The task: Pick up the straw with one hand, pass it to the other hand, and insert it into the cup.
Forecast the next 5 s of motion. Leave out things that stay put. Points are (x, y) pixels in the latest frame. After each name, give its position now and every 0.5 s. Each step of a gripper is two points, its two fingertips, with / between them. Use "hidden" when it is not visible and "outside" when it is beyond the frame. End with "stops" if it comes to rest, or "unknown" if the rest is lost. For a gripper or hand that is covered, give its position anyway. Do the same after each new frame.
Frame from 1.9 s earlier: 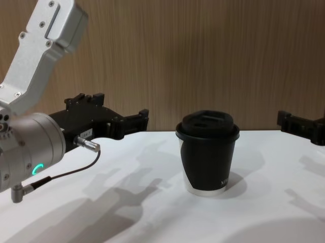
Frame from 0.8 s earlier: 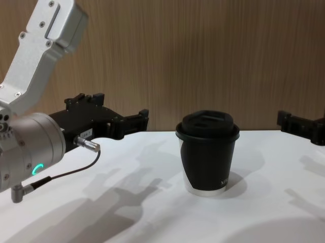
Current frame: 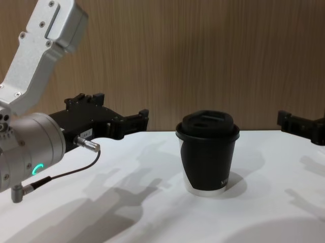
white straw: (322, 152) (322, 152) (322, 152) (322, 152) (322, 152) (322, 152) (322, 152) (322, 152) (322, 152) (321, 152) (319, 146)
right gripper: (281, 119)/(324, 104) (298, 121)/(324, 106) outside outside outside outside outside outside outside outside outside

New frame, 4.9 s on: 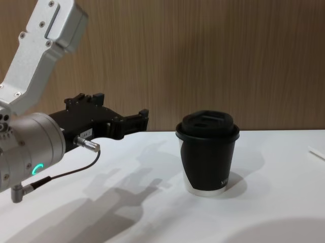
white straw: (319, 153) (319, 120) (317, 89) (304, 61) (291, 33) (285, 23) (281, 17) (278, 13) stops
left gripper: (101, 98)/(145, 118) (101, 98)/(145, 118) (101, 98)/(145, 118) (101, 98)/(145, 118) (101, 98)/(145, 118) (101, 98)/(146, 117) (102, 97)/(146, 117) (105, 91)/(150, 109) (119, 65)/(164, 73) (133, 39)/(178, 38) (152, 22)/(190, 13)
right gripper: outside outside outside outside (312, 41)/(316, 38) (299, 29)/(303, 27) (282, 14)/(286, 12) (269, 2)/(273, 0) (268, 1)/(272, 0) stops

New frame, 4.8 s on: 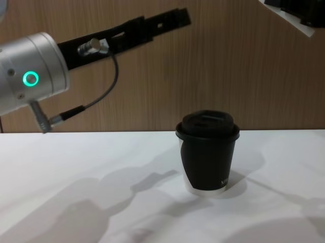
white straw: (278, 12) (278, 12) (278, 12) (278, 12) (278, 12) (278, 12) (278, 12) (277, 11) (273, 12) (268, 15) (259, 22)
left gripper: (142, 24)/(187, 17) (168, 19)/(195, 8) (195, 14)/(203, 0) (199, 7)/(214, 0) (202, 0)/(224, 0) (208, 0)/(229, 0) (221, 0)/(229, 0) (225, 0)/(227, 0) (225, 0)/(227, 0) (224, 0)/(227, 0) (221, 0)/(223, 0)
right gripper: (267, 0)/(270, 0) (267, 0)/(270, 0) (267, 0)/(270, 0) (267, 0)/(270, 0) (267, 0)/(270, 0) (267, 0)/(270, 0) (267, 0)/(270, 0) (267, 0)/(270, 0) (265, 0)/(272, 0) (257, 0)/(280, 0) (249, 0)/(289, 0)

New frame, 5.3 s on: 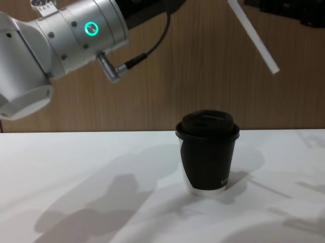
white straw: (249, 28) (221, 31) (195, 32) (191, 38) (189, 44) (190, 50) (193, 54) (197, 57) (199, 59) (202, 62) (204, 83)
left gripper: (217, 0)/(219, 0) outside outside outside (192, 0)/(195, 0) (196, 1)/(199, 0) (199, 6)/(203, 5) (202, 10)/(206, 9) (201, 13)/(210, 13) (201, 17)/(215, 17) (198, 18)/(223, 19)

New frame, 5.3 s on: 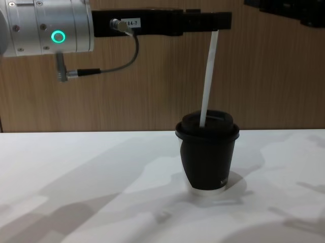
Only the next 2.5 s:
white straw: (206, 98) (207, 105) stops
left gripper: (197, 18)/(228, 21) (187, 19)/(219, 22) (177, 15)/(211, 18) (170, 4)/(208, 12) (162, 0)/(203, 6) (161, 0)/(201, 5)

